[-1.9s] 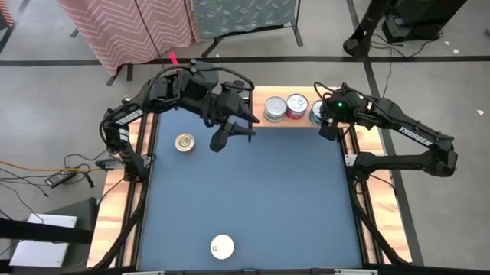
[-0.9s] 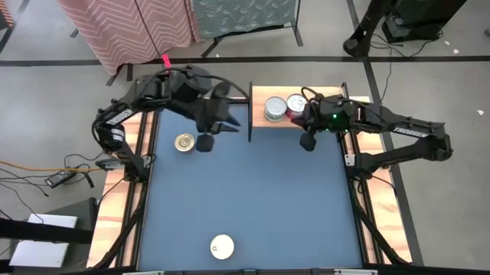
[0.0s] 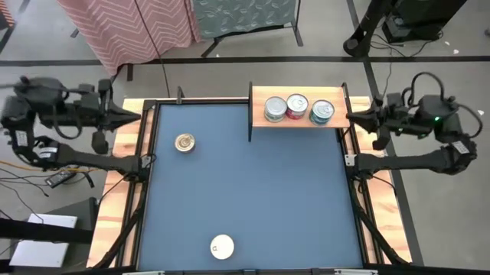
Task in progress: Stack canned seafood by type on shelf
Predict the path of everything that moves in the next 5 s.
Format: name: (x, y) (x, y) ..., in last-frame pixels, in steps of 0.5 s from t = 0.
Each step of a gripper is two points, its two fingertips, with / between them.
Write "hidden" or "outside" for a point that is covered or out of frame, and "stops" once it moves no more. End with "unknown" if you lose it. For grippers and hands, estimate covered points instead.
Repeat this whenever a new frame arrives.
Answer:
robot's left gripper: (144, 117)/(144, 117) (156, 132)/(156, 132) (177, 140)/(177, 140) (179, 140)/(179, 140) (177, 137)/(177, 137) (174, 137)/(174, 137) (168, 136)/(168, 136) stops
robot's right gripper: (344, 117)/(344, 117) (322, 143)/(322, 143) (307, 145)/(307, 145) (286, 158)/(286, 158) (254, 170)/(254, 170) (255, 132)/(255, 132) (243, 124)/(243, 124) (236, 112)/(237, 112) (253, 92)/(253, 92) (229, 90)/(230, 90) (221, 91)/(221, 91)

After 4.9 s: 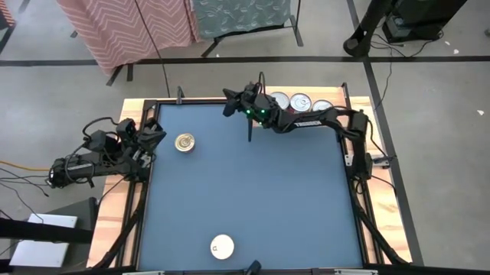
robot's right gripper: (223, 90)/(223, 90) (224, 83)/(224, 83) (235, 80)/(235, 80) (244, 80)/(244, 80) (249, 82)/(249, 82) (253, 84)/(253, 84) (262, 87)/(262, 87) (264, 87)/(264, 87) (263, 88)/(263, 88) (266, 85)/(266, 85) (260, 89)/(260, 89)

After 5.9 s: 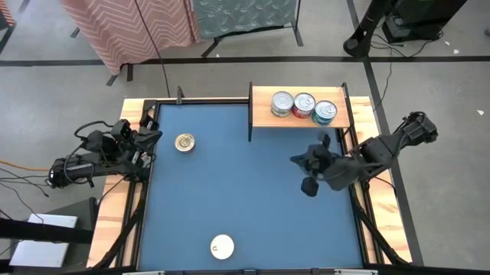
teal-labelled can: (324, 113) (324, 113) (324, 113) (324, 113) (324, 113) (324, 112) (330, 110) (336, 108) stops
robot's right gripper: (291, 159)/(291, 159) (306, 152)/(306, 152) (310, 136)/(310, 136) (303, 129)/(303, 129) (307, 122)/(307, 122) (312, 116)/(312, 116) (319, 111)/(319, 111) (327, 110)/(327, 110) (311, 111)/(311, 111) (281, 126)/(281, 126) (254, 122)/(254, 122)

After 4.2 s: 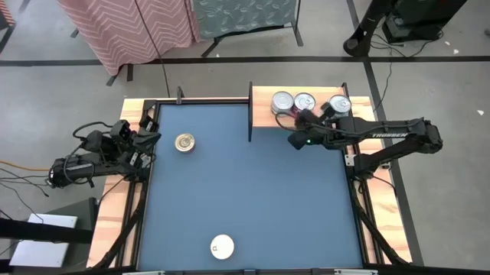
robot's right gripper: (300, 118)/(300, 118) (272, 125)/(272, 125) (251, 118)/(251, 118) (255, 106)/(255, 106) (267, 94)/(267, 94) (253, 103)/(253, 103) (258, 97)/(258, 97) (263, 96)/(263, 96) (268, 98)/(268, 98) (274, 98)/(274, 98) (263, 99)/(263, 99)

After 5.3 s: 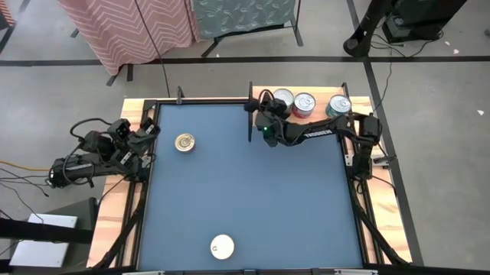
red-labelled can: (303, 105) (306, 106) (309, 107) (309, 107) (309, 107) (309, 107) (309, 107) (309, 107) (310, 107) (311, 106) (313, 105)
robot's left gripper: (155, 138)/(155, 138) (155, 138)/(155, 138) (155, 138)/(155, 138) (155, 139)/(155, 139) (155, 139)/(155, 140) (158, 140)/(158, 141) (164, 141)/(164, 141) (173, 142)/(173, 142) (169, 143)/(169, 144) stops
robot's right gripper: (267, 92)/(267, 92) (275, 89)/(275, 89) (281, 92)/(281, 92) (279, 94)/(279, 94) (282, 91)/(282, 91) (279, 90)/(279, 90) (259, 99)/(259, 99) (267, 135)/(267, 135) (291, 118)/(291, 118) (296, 110)/(296, 110) (301, 107)/(301, 107)

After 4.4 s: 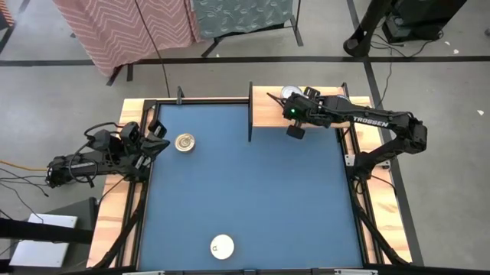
robot's right gripper: (295, 111)/(295, 111) (301, 108)/(301, 108) (306, 107)/(306, 107) (286, 127)/(286, 127) (266, 103)/(266, 103) (276, 48)/(276, 48) (280, 56)/(280, 56) (281, 68)/(281, 68) (286, 83)/(286, 83) (284, 90)/(284, 90) (285, 96)/(285, 96)

